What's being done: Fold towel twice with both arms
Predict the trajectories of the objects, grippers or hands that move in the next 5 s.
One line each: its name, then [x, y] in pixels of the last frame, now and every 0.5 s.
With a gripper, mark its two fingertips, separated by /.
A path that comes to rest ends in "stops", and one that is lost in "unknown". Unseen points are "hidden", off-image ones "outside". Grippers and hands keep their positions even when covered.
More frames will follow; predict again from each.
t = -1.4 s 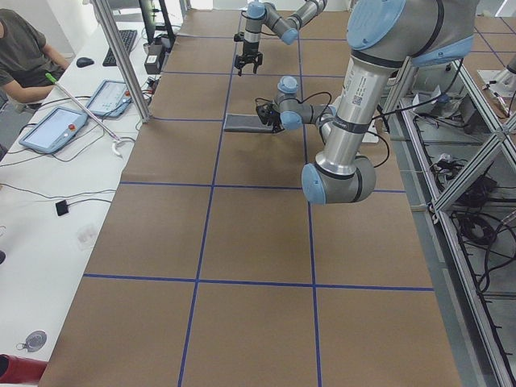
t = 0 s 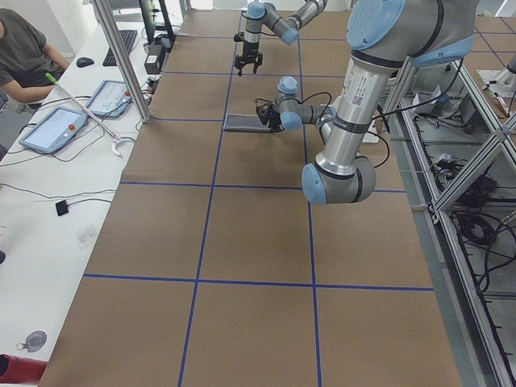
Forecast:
grey towel: [249, 123] [252, 125] [255, 126] [257, 127] [257, 127] [255, 126] [251, 125] [247, 124] [241, 125] [235, 125] [232, 123]
robot's left gripper: [272, 132]/[270, 128] [272, 129]/[272, 129] [275, 127]/[275, 127] [281, 130]/[280, 130] [279, 128]/[279, 128] [271, 120]/[271, 120] [257, 114]/[257, 114] [243, 115]/[243, 115] [235, 117]/[235, 117] [230, 112]/[230, 112] [225, 110]/[225, 110]

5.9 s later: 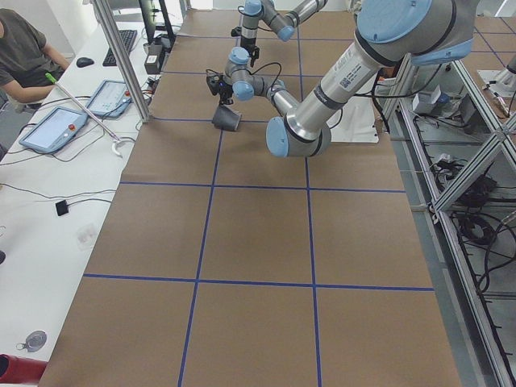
robot's left gripper: [221, 104]/[221, 104] [221, 102]/[220, 102] [219, 102]/[216, 95] [222, 102]/[215, 86] [228, 116]/[221, 100] [232, 125]/[224, 107] stops
robot's right gripper: [239, 72]/[252, 69] [239, 72]/[252, 69] [240, 71]/[253, 68] [238, 72]/[251, 70] [235, 86]/[250, 86] [234, 102]/[249, 103] [235, 110]/[249, 111] [234, 117]/[245, 117] stops

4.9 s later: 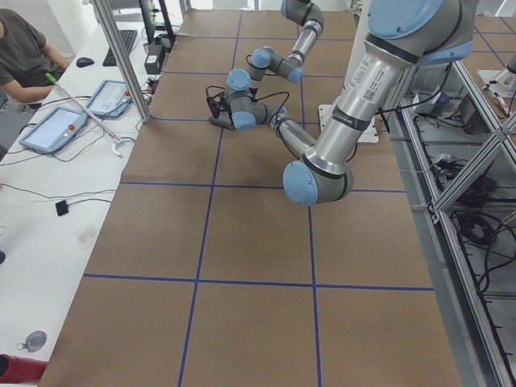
robot's right gripper: [235, 118]/[243, 118] [235, 117]/[242, 117] [235, 117]/[241, 117] [236, 117]/[240, 117] [237, 117]/[238, 117] [233, 113]/[233, 113] [231, 107]/[232, 107] [232, 104]/[232, 104] [236, 101]/[236, 101] [236, 100]/[236, 100] [230, 96]/[240, 95]

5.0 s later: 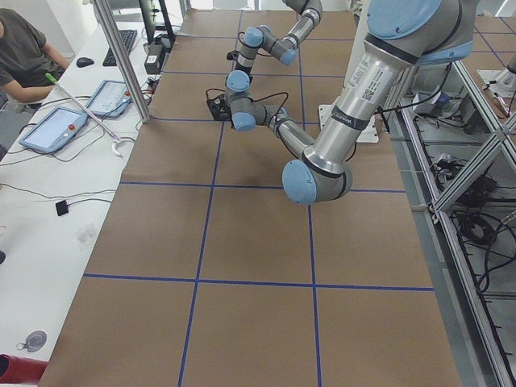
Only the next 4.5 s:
robot's left gripper: [232, 127]/[224, 110] [232, 121]/[224, 104] [230, 115]/[222, 98] [225, 124]/[221, 107] [225, 157]/[229, 141] [221, 203]/[232, 185] [216, 242]/[226, 217] [214, 255]/[224, 229] stops
robot's right gripper: [230, 96]/[241, 95] [225, 85]/[239, 84] [222, 70]/[235, 68] [221, 51]/[231, 47] [227, 36]/[232, 31] [236, 28]/[238, 22] [241, 21]/[242, 16] stops

